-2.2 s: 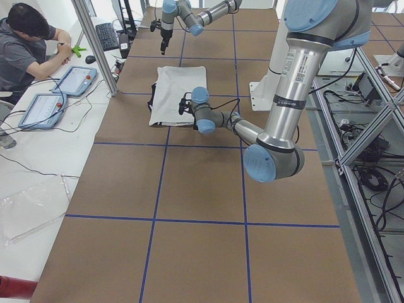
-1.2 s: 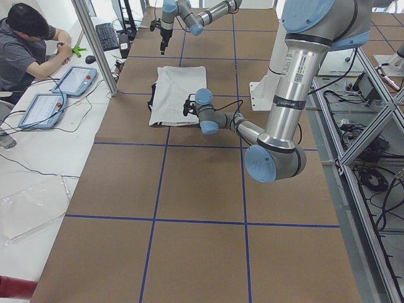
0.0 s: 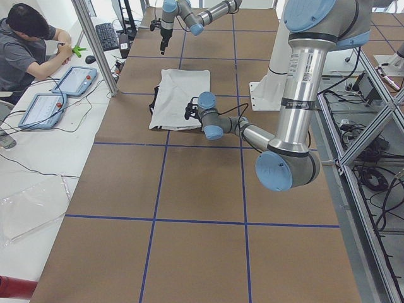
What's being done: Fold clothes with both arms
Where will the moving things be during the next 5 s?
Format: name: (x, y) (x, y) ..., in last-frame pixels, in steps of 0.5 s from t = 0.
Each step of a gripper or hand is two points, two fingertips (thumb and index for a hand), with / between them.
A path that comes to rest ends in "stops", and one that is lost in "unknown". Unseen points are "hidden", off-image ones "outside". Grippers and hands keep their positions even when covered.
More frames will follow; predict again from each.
white shirt with black trim: (181, 100) (176, 109) (170, 114) (163, 118) (158, 120) (158, 120) (158, 120) (158, 120) (159, 119) (169, 112) (177, 104)
human hand (person's right) on the left: (65, 44)/(69, 44) (65, 44)/(69, 44) (65, 44)/(69, 44) (65, 44)/(69, 44) (57, 41)/(62, 40) (40, 32)/(44, 30) (31, 31)/(32, 28) (30, 35)/(27, 31) stops
robot's left gripper: (204, 127)/(204, 126) (174, 140)/(174, 140) (138, 139)/(138, 139) (123, 136)/(123, 136) (119, 136)/(126, 128) (125, 136)/(134, 124) stops
robot's right gripper: (163, 55)/(166, 48) (163, 55)/(167, 48) (164, 60)/(168, 53) (163, 64)/(168, 58) (156, 78)/(162, 74) (156, 90)/(162, 85) (159, 95)/(164, 91) (161, 96)/(165, 93) (163, 95)/(164, 95) (167, 91)/(168, 91) (188, 80)/(188, 79)

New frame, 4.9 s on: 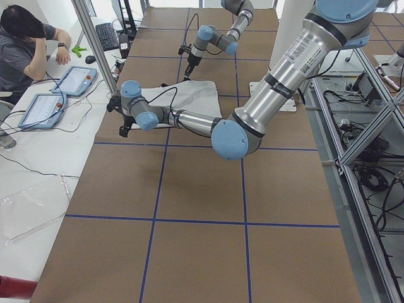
white shirt with black trim: (177, 105) (180, 103) (183, 101) stops
robot's left gripper: (126, 136)/(135, 124) (126, 136)/(135, 124) (126, 137)/(136, 125) (136, 132)/(145, 119) (174, 117)/(179, 102) (205, 116)/(206, 101) (218, 118)/(218, 104) (221, 118)/(221, 105) (223, 120)/(223, 107) (223, 119)/(223, 109) (223, 116)/(223, 112)
robot's right gripper: (185, 81)/(185, 81) (195, 78)/(196, 78) (195, 78)/(198, 73) (202, 74)/(206, 70) (210, 72)/(215, 69) stops

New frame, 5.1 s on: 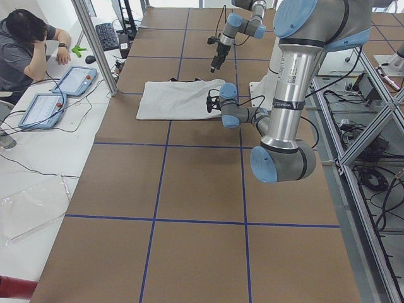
white shirt with black trim: (183, 100) (183, 99) (183, 99) (183, 99) (183, 99) (183, 99) (185, 99) (188, 98) (193, 98) (203, 97) (207, 98)
human hand (person's right) on the left: (32, 34)/(28, 27) (24, 32)/(21, 21) (16, 31)/(14, 16) (11, 33)/(8, 20) (6, 36)/(3, 24) (11, 33)/(8, 25) (24, 36)/(23, 31) (38, 41)/(41, 37) (47, 44)/(53, 42) stops
robot's left gripper: (223, 115)/(223, 113) (223, 113)/(223, 112) (224, 110)/(224, 110) (224, 108)/(224, 107) (224, 108)/(224, 107) (224, 108)/(224, 107) (224, 108)/(224, 107) (225, 106)/(225, 106) (235, 87)/(235, 87) (245, 76)/(245, 75) (225, 89)/(225, 88)
robot's right gripper: (212, 73)/(217, 70) (216, 76)/(222, 73) (217, 81)/(226, 78) (217, 85)/(225, 81) (217, 88)/(226, 84) (218, 90)/(226, 87) (220, 90)/(223, 89) (221, 87)/(222, 87) (230, 69)/(231, 69) (238, 57)/(239, 57) (221, 69)/(222, 69)

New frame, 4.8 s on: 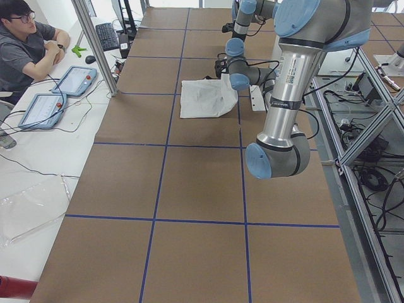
white shirt with black trim: (208, 97) (205, 98) (203, 98) (201, 98) stops
human hand (person's right) on the left: (48, 44)/(53, 42) (48, 44)/(53, 42) (47, 44)/(52, 42) (45, 44)/(51, 42) (36, 47)/(42, 47) (25, 52)/(32, 54) outside outside outside outside outside
human hand (person's left, with watch) on the right: (53, 60)/(54, 64) (53, 60)/(54, 64) (52, 60)/(53, 65) (51, 61)/(51, 65) (39, 63)/(40, 68) (23, 66)/(26, 72) outside outside outside outside outside
robot's left gripper: (236, 83)/(236, 83) (212, 94)/(212, 94) (199, 95)/(199, 95) (193, 104)/(193, 103) (192, 106)/(192, 105) (186, 109)/(188, 100) (180, 113)/(184, 100) (180, 114)/(184, 100) (180, 113)/(184, 100) (189, 109)/(193, 95) (210, 109)/(213, 96)
robot's right gripper: (230, 64)/(231, 64) (211, 73)/(212, 73) (203, 74)/(204, 73) (196, 77)/(197, 77) (190, 81)/(191, 81) (186, 80)/(192, 76) (194, 88)/(201, 82) (188, 91)/(194, 83) (168, 76)/(174, 67) (160, 64)/(166, 56) (159, 64)/(165, 56)

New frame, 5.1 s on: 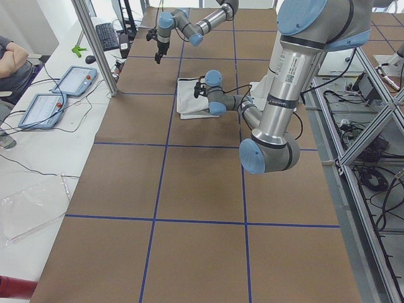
robot's left gripper: (211, 110)/(214, 96) (214, 111)/(217, 98) (214, 110)/(217, 97) (212, 111)/(214, 97) (212, 111)/(214, 98) (214, 109)/(216, 101) (218, 111)/(219, 107) (220, 110)/(220, 109) (221, 110)/(221, 108) (220, 108)/(221, 98) (214, 108)/(214, 99)

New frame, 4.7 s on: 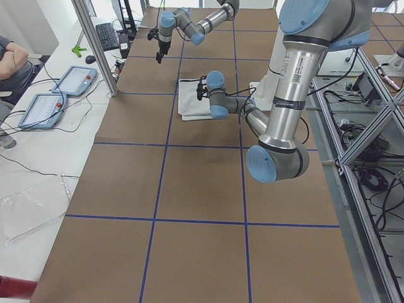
robot's left gripper: (218, 106)/(219, 97) (215, 110)/(215, 101) (218, 112)/(218, 103) (220, 113)/(221, 104) (215, 110)/(216, 96) (198, 105)/(203, 91) (175, 123)/(185, 111) (169, 168)/(182, 153) (174, 210)/(184, 190) (186, 223)/(194, 201) (187, 224)/(194, 201)
robot's right gripper: (160, 64)/(166, 55) (160, 64)/(166, 55) (161, 64)/(167, 55) (161, 64)/(167, 55) (161, 60)/(166, 52) (164, 37)/(166, 29) (177, 12)/(175, 5) (194, 5)/outside (196, 3)/outside stops

